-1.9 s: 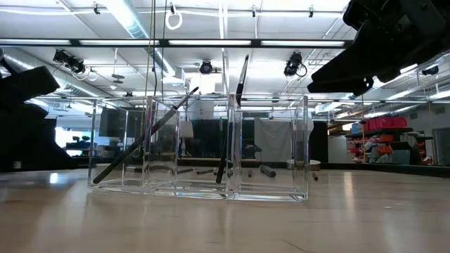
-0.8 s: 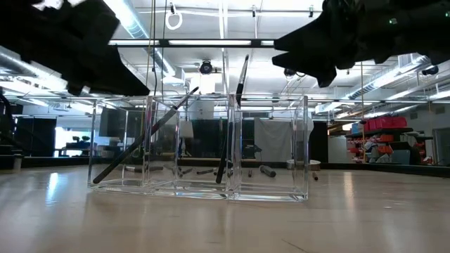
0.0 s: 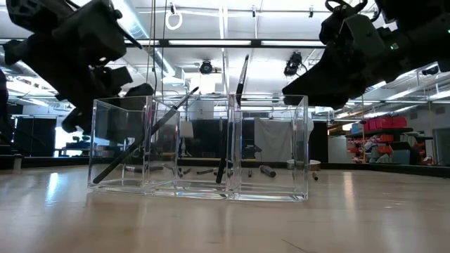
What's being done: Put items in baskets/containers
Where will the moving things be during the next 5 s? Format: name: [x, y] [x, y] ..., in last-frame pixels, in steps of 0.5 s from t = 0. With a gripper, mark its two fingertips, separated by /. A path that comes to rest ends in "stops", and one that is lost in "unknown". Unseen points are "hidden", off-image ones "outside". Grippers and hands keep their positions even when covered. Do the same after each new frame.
black eyebrow comb brush: [160, 169] [160, 169] [160, 169] [160, 169] [160, 169] [158, 169] [154, 169] [148, 169] stops
brown-bristled fan brush: [139, 169] [139, 169] [139, 169] [139, 169] [139, 169] [136, 170] [128, 170] [111, 169] stops
slim black makeup brush: [183, 171] [183, 171] [183, 171] [184, 171] [188, 171] [186, 171] [176, 171] [158, 171] [152, 171] stops
robot's left gripper: [130, 143]/[150, 138] [154, 164]/[172, 160] [176, 167]/[189, 167] [171, 162]/[183, 164] [162, 160]/[176, 162] [160, 172]/[171, 173] [159, 180]/[160, 180] [155, 177]/[156, 177] [157, 168]/[157, 168] [157, 162]/[157, 162] [147, 152]/[151, 151]

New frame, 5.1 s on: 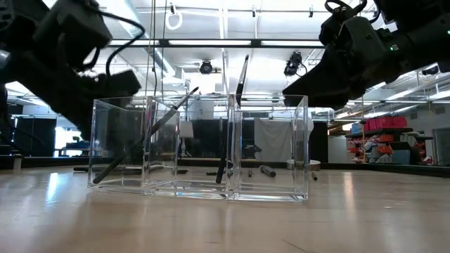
black eyebrow comb brush: [148, 169] [148, 169] [149, 165] [156, 144] [180, 103] [212, 60] [224, 44] [224, 38] [285, 14] [296, 34] [271, 90]
slim black makeup brush: [153, 171] [155, 171] [154, 171] [142, 170] [135, 169] stops
robot's left gripper: [145, 159]/[150, 159] [143, 183]/[146, 185] [144, 182]/[145, 182] [165, 158]/[165, 158] [191, 94]/[191, 93] [219, 49]/[219, 47] [222, 45]/[222, 43] [222, 43]/[222, 41] [217, 24]/[216, 4] [178, 55]/[179, 47] [171, 61]/[172, 54]
robot's right gripper: [283, 94]/[284, 102] [282, 93]/[284, 101] [283, 94]/[284, 102] [283, 94]/[284, 102] [275, 96]/[277, 103] [247, 53]/[247, 60] [243, 33]/[239, 38] [245, 28]/[245, 28] outside outside [286, 47]/[285, 50]

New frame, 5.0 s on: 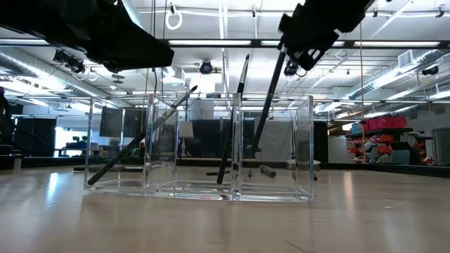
black eyebrow comb brush: [271, 90] [271, 115] [278, 134] stops
brown-bristled fan brush: [111, 169] [111, 169] [111, 169] [111, 169] [111, 169] [109, 169] [107, 169] [113, 154] [165, 94] [220, 50] [236, 46]
robot's left gripper: [171, 61]/[172, 54] [170, 64]/[171, 58] [169, 67]/[171, 60] [139, 118]/[145, 116] [110, 157]/[118, 158] [107, 168]/[115, 169] [102, 176]/[102, 176] [117, 162]/[117, 162] [176, 93]/[177, 92] [217, 40]/[218, 40] [234, 47]/[235, 46]
robot's right gripper: [286, 47]/[285, 50] [281, 71]/[279, 76] [293, 52]/[282, 75] [314, 8]/[305, 28] [325, 64]/[316, 76] [323, 59]/[314, 72] [323, 59]/[314, 72] [322, 56]/[312, 69] [293, 63]/[291, 75] [247, 26]/[250, 45] [241, 24]/[244, 37]

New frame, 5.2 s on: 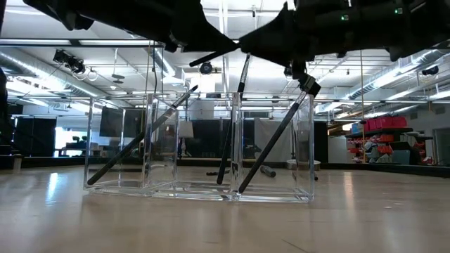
brown-bristled fan brush: [236, 46] [236, 48] [237, 48] [263, 45] [289, 41] [283, 74] [270, 99] [274, 115] [276, 125] stops
robot's left gripper: [232, 49]/[233, 49] [229, 49]/[231, 49] [230, 49]/[231, 49] [212, 22]/[222, 17] [170, 3]/outside [170, 13]/[179, 9] [169, 16]/[179, 13] [170, 16]/[179, 13] [167, 28]/[177, 25] [140, 127]/[148, 132] [129, 168]/[134, 171]
robot's right gripper: [242, 40]/[243, 46] [243, 42]/[250, 56] [246, 38]/[247, 40] [274, 15]/[274, 16] outside [291, 39]/[291, 41] [271, 67]/[270, 69] [273, 58]/[269, 76] [306, 21]/[303, 37] [330, 97]/[330, 104] [325, 88]/[322, 97]

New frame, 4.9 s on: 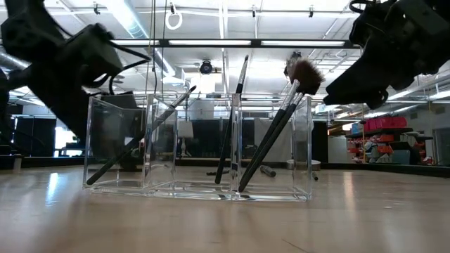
slim black makeup brush: [135, 169] [135, 169] [141, 156] [181, 87] [221, 35] [221, 32] [236, 14] [221, 40] [204, 80] [203, 105] [203, 130]
black eyeshadow brush with silver ferrule: [232, 119] [232, 119] [232, 119] [232, 119] [232, 119] [232, 119] [232, 119] [232, 119] [226, 123] [216, 128] [206, 133]
robot's left gripper: [130, 166]/[135, 170] [118, 180]/[119, 181] [134, 164]/[134, 164] [185, 78]/[185, 78] [225, 24]/[225, 23] [223, 25]/[224, 24] [211, 20]/[215, 9] [162, 5]/outside [163, 20]/[168, 11] [164, 21]/[169, 13] [163, 28]/[168, 21]
robot's right gripper: [326, 92]/[324, 101] [320, 75]/[317, 85] [320, 75]/[317, 85] [301, 54]/[299, 66] [248, 9]/[252, 29] [241, 6]/[244, 15] outside outside [219, 55]/[219, 56] [217, 63]/[218, 70] [255, 43]/[257, 54]

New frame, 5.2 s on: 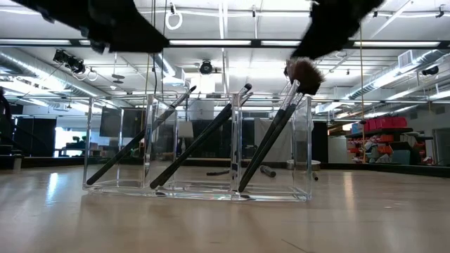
thin black liner brush: [314, 176] [323, 176] [333, 176] [342, 176] [342, 176] [342, 176] [326, 128] [306, 68] hidden hidden hidden
robot's left gripper: [161, 49]/[168, 43] [168, 97]/[178, 95] [171, 106]/[181, 103] [171, 105]/[181, 103] [171, 105]/[181, 103] [171, 105]/[181, 103] [171, 105]/[181, 103] [204, 88]/[211, 85] [240, 2]/outside outside outside
robot's right gripper: [293, 60]/[296, 64] [320, 141]/[330, 145] [308, 165]/[323, 166] [319, 182]/[325, 179] [336, 184]/[340, 183] [341, 185]/[342, 183] [344, 182]/[344, 182] [316, 102]/[316, 102] outside outside outside

